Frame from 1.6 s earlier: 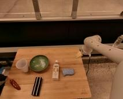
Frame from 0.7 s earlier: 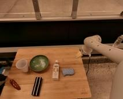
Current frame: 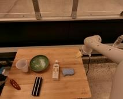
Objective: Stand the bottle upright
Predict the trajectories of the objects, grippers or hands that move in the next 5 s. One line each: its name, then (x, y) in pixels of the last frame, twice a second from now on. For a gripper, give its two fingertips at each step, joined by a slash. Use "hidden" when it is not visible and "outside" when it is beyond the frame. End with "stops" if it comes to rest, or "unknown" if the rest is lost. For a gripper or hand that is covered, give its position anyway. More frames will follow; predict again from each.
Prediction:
robot's right gripper: (76, 57)/(86, 54) (75, 57)/(85, 54) (70, 56)/(81, 53) (60, 58)/(70, 53) (59, 58)/(70, 53) (60, 61)/(70, 57) (59, 61)/(70, 58) (58, 63)/(68, 59) (56, 64)/(67, 60) (52, 65)/(62, 60) (49, 66)/(59, 61)

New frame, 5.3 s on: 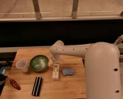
white labeled bottle: (56, 71) (56, 71) (56, 71) (56, 71) (56, 71) (56, 72) (58, 72) (59, 70) (60, 68) (61, 66) (61, 65)
robot's right gripper: (49, 66)/(59, 61) (50, 65)/(60, 61) (51, 65)/(61, 61) (52, 65)/(63, 61) (52, 66)/(63, 62) (53, 67)/(61, 64) (55, 66)/(58, 65) (56, 65)/(57, 65) (56, 62)/(57, 61) (57, 59)/(57, 59) (57, 58)/(57, 58)

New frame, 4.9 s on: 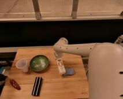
white labeled bottle: (61, 65) (61, 65) (61, 64) (61, 63) (61, 62) (61, 62) (61, 62) (61, 62) (61, 62) (60, 60) (58, 58)
robot's right gripper: (57, 58)/(57, 58) (57, 57)/(57, 57) (56, 56)/(57, 56) (55, 55)/(56, 55) (55, 55)/(55, 54) (55, 55)/(55, 54) (55, 55)/(55, 54) (55, 55)/(55, 54) (54, 54)/(55, 54) (54, 53)/(54, 53) (51, 50)/(52, 50)

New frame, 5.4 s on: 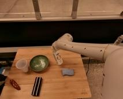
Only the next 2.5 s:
robot's right gripper: (51, 48)/(52, 48) (51, 47)/(52, 47) (52, 48)/(53, 47) (53, 48)/(53, 48) (51, 50)/(55, 47) (49, 52)/(57, 46)

